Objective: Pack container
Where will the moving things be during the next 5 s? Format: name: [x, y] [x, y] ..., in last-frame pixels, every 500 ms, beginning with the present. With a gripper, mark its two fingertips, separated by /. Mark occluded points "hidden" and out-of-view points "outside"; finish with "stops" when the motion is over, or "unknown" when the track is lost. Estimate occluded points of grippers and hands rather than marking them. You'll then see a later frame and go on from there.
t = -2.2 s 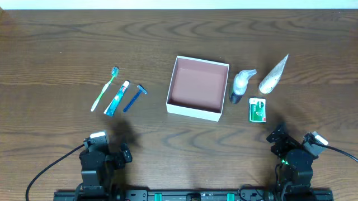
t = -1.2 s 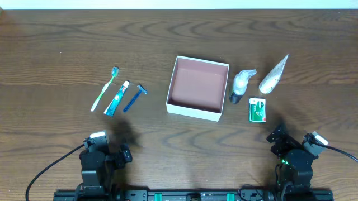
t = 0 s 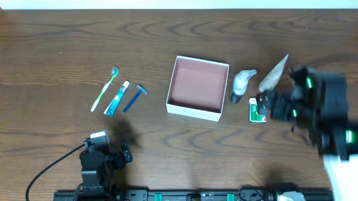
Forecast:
clear pump soap bottle: [241, 86] [241, 86] [241, 86] [242, 87] [244, 88] [236, 71] [228, 70] [219, 74] [213, 77] stops
right gripper: [261, 99]/[291, 73] [244, 86]/[273, 77] [232, 76]/[258, 80] [235, 77]/[251, 78] [237, 78]/[252, 80] [235, 76]/[247, 65] [234, 78]/[243, 62] [233, 82]/[238, 64] [237, 83]/[243, 67] [264, 72]/[281, 77] [272, 72]/[286, 79]

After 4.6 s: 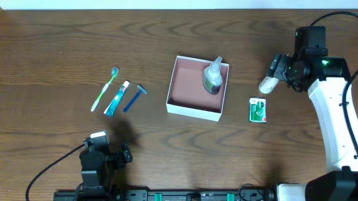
white lotion tube: [274, 75] [276, 77] [260, 87] [227, 87] [199, 73] [191, 66] [194, 68] [195, 78] [194, 81] stops
green and white soap pack: [257, 110] [257, 110] [257, 110] [257, 110] [257, 110] [257, 110] [257, 110] [257, 110] [257, 110] [257, 110] [250, 107]
right gripper: [269, 70]/[289, 79] [273, 72]/[285, 79] [261, 87]/[264, 84] [231, 90]/[230, 79] [200, 73]/[201, 64] [187, 66]/[194, 56] [195, 72]/[201, 56] [228, 90]/[230, 72] [245, 103]/[262, 99] [246, 107]/[270, 111] [239, 106]/[259, 108]

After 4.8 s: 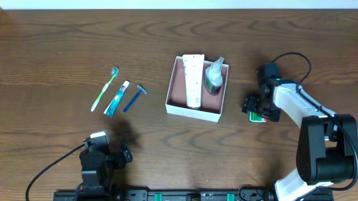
green and white soap pack: [257, 110] [238, 102] [220, 94] [212, 94] [211, 100] [211, 103] stops
left gripper: [85, 142]/[124, 141] [85, 142]/[124, 141] [85, 142]/[124, 141] [85, 142]/[124, 141] [85, 142]/[124, 141] [83, 140]/[122, 139] [86, 139]/[125, 136] [94, 138]/[132, 134] [102, 137]/[139, 132] [96, 132]/[134, 127] [85, 108]/[122, 106]
right gripper: [246, 107]/[267, 111] [229, 103]/[248, 105] [212, 99]/[228, 99] [209, 100]/[222, 96] [217, 104]/[227, 93] [245, 105]/[255, 89] [256, 97]/[271, 84] [243, 87]/[260, 79] [229, 78]/[249, 74] [263, 67]/[280, 61] [267, 67]/[283, 61]

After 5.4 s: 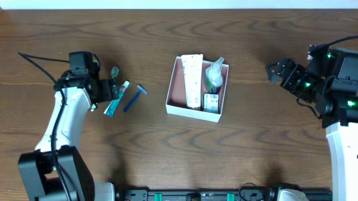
green and white toothbrush: [105, 89] [105, 89] [105, 89] [104, 88] [115, 73] [182, 92] [203, 97] [195, 108] stops
left gripper: [85, 91]/[115, 90] [89, 88]/[114, 88] [98, 89]/[111, 89] [102, 89]/[106, 89] [112, 83]/[116, 84] [175, 93]/[178, 97] [195, 95]/[195, 100] [187, 102]/[191, 112] [150, 96]/[168, 113] [108, 92]/[130, 92] [111, 93]/[125, 93]

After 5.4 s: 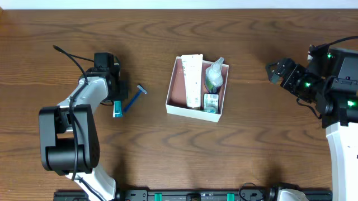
teal toothpaste tube: [117, 98] hidden hidden [183, 103] [188, 106] stops
left gripper: [114, 93]/[121, 93] [143, 94]/[149, 97] [172, 95]/[177, 100] [182, 99]/[184, 106] [186, 98]/[189, 113] [167, 98]/[178, 114] [137, 97]/[153, 102] [129, 97]/[140, 98] [139, 98]/[144, 100] [157, 100]/[161, 102] [172, 100]/[176, 105]

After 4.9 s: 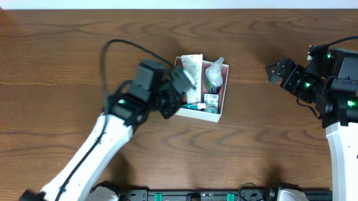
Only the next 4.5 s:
left gripper: [171, 101]/[174, 104] [179, 98]/[185, 108] [166, 98]/[181, 112] [86, 114]/[130, 117] [69, 124]/[117, 121] [53, 134]/[104, 126] [49, 136]/[101, 127] [49, 136]/[101, 127] [49, 136]/[101, 127] [51, 141]/[101, 130]
right gripper: [267, 67]/[283, 61] [267, 67]/[283, 61] [267, 67]/[283, 61] [267, 68]/[283, 62] [268, 71]/[285, 66] [269, 74]/[287, 70] [260, 115]/[290, 115] [254, 128]/[285, 128] stops

